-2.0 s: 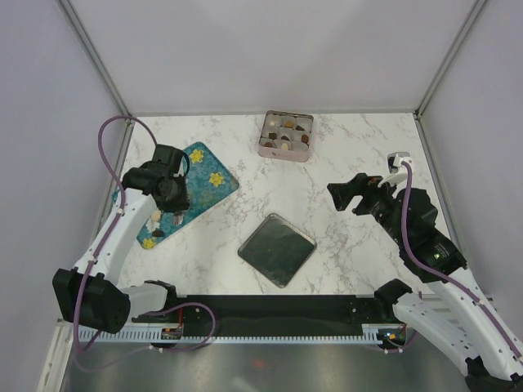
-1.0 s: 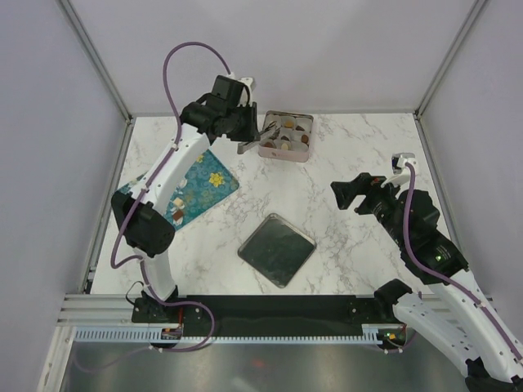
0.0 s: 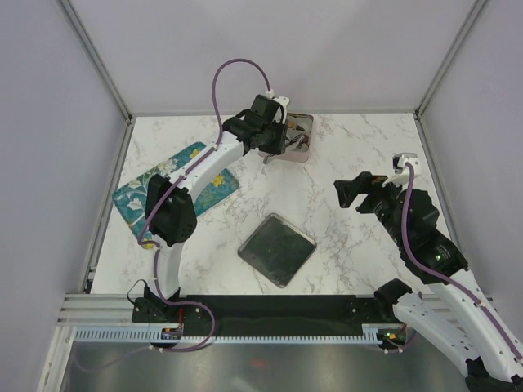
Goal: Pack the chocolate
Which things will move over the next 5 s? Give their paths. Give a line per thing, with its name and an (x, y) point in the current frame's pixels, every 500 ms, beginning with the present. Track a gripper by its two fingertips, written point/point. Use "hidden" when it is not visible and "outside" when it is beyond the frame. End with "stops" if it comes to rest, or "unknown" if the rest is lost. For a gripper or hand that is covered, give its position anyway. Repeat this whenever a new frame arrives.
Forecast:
metal tongs: (286, 147) (283, 149) (282, 147) (280, 140) (285, 156) (306, 178) (334, 188) (343, 183) stops
dark chocolate piece: (302, 138) (297, 143) (295, 148) stops
robot's left gripper: (278, 149)/(284, 150) (276, 150)/(283, 151) (275, 149)/(283, 151) (271, 142)/(280, 144) (253, 153)/(262, 156) (301, 179)/(309, 183) (332, 189)/(342, 192) (329, 190)/(344, 192) (330, 191)/(346, 193) (330, 191)/(346, 194) (326, 193)/(344, 197)
robot's right gripper: (336, 181)/(363, 182) (336, 181)/(363, 182) (336, 182)/(362, 183) (335, 182)/(362, 183) (337, 185)/(363, 185) (348, 176)/(375, 179) (358, 174)/(385, 177) (363, 177)/(390, 180) stops

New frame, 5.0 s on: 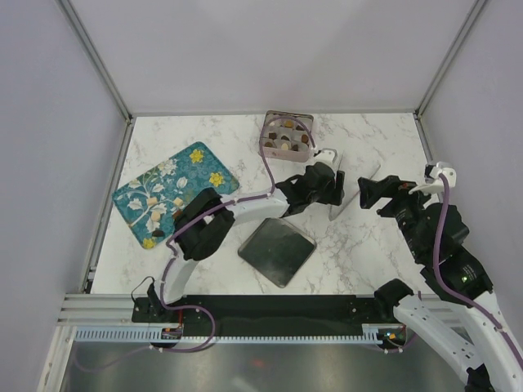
square tin lid with rabbit picture: (277, 250) (277, 250) (277, 250) (277, 250) (269, 245) (268, 226) (266, 219) (267, 207) (272, 189) (274, 182) (269, 192)
robot's left gripper: (324, 189)/(343, 193) (251, 171)/(278, 173) (225, 215)/(249, 217) (229, 232)/(250, 233) (226, 234)/(247, 233) (223, 229)/(244, 228) (238, 222)/(247, 220) (250, 212)/(251, 211) (251, 183)/(252, 182) (253, 180)/(254, 179) (248, 194)/(249, 193)
robot's right gripper: (361, 178)/(389, 181) (330, 195)/(351, 195) (311, 231)/(328, 232) (289, 227)/(302, 222) (289, 225)/(289, 225) (294, 211)/(294, 211) (287, 206)/(287, 206) (286, 196)/(303, 190) (265, 217)/(284, 198) (260, 227)/(267, 212) (260, 214)/(261, 211)

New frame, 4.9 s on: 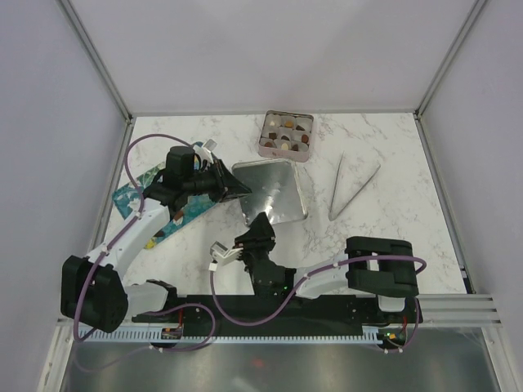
square tin lid with rabbit picture: (270, 192) (267, 191) (265, 189) (290, 133) (307, 89) (286, 102) (283, 107) (287, 116) (285, 126) (288, 126) (291, 128)
robot's left gripper: (249, 192)/(250, 191) (244, 195)/(247, 192) (235, 186)/(247, 177) (197, 125)/(210, 114) (223, 122)/(233, 116) (240, 114)/(247, 110) (255, 111)/(257, 110) (261, 120)/(262, 119) (262, 123)/(262, 121) (262, 124)/(263, 123) (268, 129)/(268, 127)
robot's right gripper: (261, 216)/(262, 211) (257, 214)/(256, 212) (255, 211)/(254, 209) (256, 150)/(260, 148) (312, 92)/(314, 92) (305, 96)/(305, 97) (302, 99)/(301, 100) (302, 107)/(302, 111) (303, 123)/(303, 130) (306, 119)/(305, 125) (303, 123)/(303, 127)

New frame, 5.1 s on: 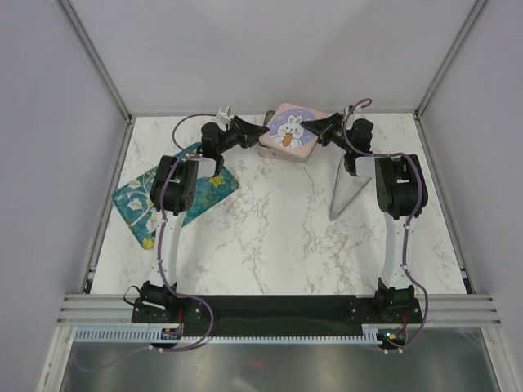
square tin lid with rabbit picture: (293, 130) (293, 111) (284, 118) (285, 123) stops
robot's left gripper: (268, 131)/(268, 129) (258, 129)/(263, 123) (252, 131)/(260, 126) (252, 124)/(260, 119) (254, 132)/(261, 127) (256, 131)/(261, 128) (257, 133)/(262, 130) (259, 134)/(264, 131) (262, 137)/(267, 134) (261, 135)/(266, 132) (255, 128)/(261, 125)
robot's right gripper: (303, 123)/(303, 125) (300, 104)/(300, 105) (291, 111)/(291, 113) (293, 117)/(293, 119) (296, 120)/(296, 122) (295, 122)/(295, 123) (293, 123)/(293, 124) (295, 123)/(295, 125) (295, 123)/(296, 125) (295, 118)/(295, 120) (293, 118)/(293, 120)

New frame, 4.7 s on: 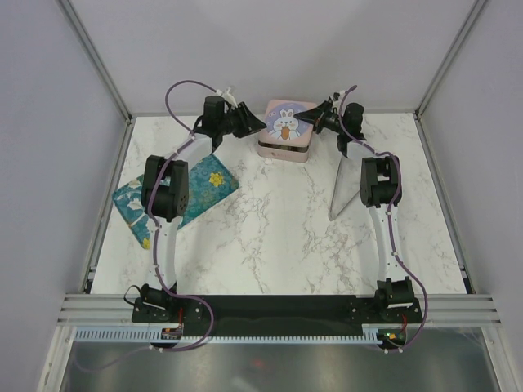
robot's left gripper: (260, 129)/(265, 126) (253, 129)/(259, 126) (255, 140)/(260, 137) (257, 136)/(262, 133) (259, 139)/(263, 136) (259, 139)/(264, 136) (260, 139)/(265, 136) (256, 138)/(264, 133) (258, 124)/(262, 121) (263, 132)/(267, 129) (264, 132)/(269, 129)
robot's right gripper: (295, 117)/(295, 118) (291, 120)/(291, 121) (292, 122)/(292, 124) (294, 119)/(294, 124) (308, 119)/(309, 125) (311, 116)/(316, 126) (319, 122)/(326, 133) (310, 125)/(319, 134) (308, 123)/(316, 132) (307, 126)/(315, 134) (309, 128)/(316, 135)

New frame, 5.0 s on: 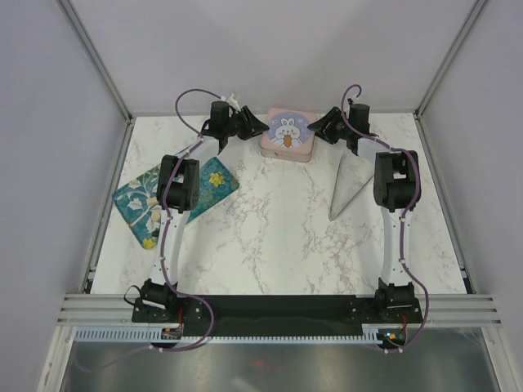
square tin lid with rabbit picture: (288, 131) (286, 130) (284, 131) (282, 135) (280, 140) (282, 140) (281, 140) (281, 140) (285, 141) stops
pink chocolate tin box: (288, 137) (286, 135) (284, 137) (282, 140) (280, 145) (282, 145) (281, 146) (281, 146) (285, 147) stops
robot's left gripper: (264, 132)/(269, 129) (261, 132)/(267, 128) (259, 131)/(264, 127) (258, 135)/(263, 131) (255, 138)/(261, 135) (252, 142)/(260, 137) (250, 139)/(257, 134) (253, 142)/(259, 138) (260, 143)/(265, 140) (260, 143)/(265, 140) (255, 141)/(263, 136)
robot's right gripper: (309, 128)/(316, 134) (308, 127)/(313, 132) (306, 125)/(311, 131) (307, 133)/(310, 138) (304, 139)/(309, 146) (308, 123)/(322, 130) (302, 128)/(312, 133) (309, 126)/(311, 128) (328, 123)/(330, 124) (278, 138)/(279, 138) (284, 140)/(285, 141)

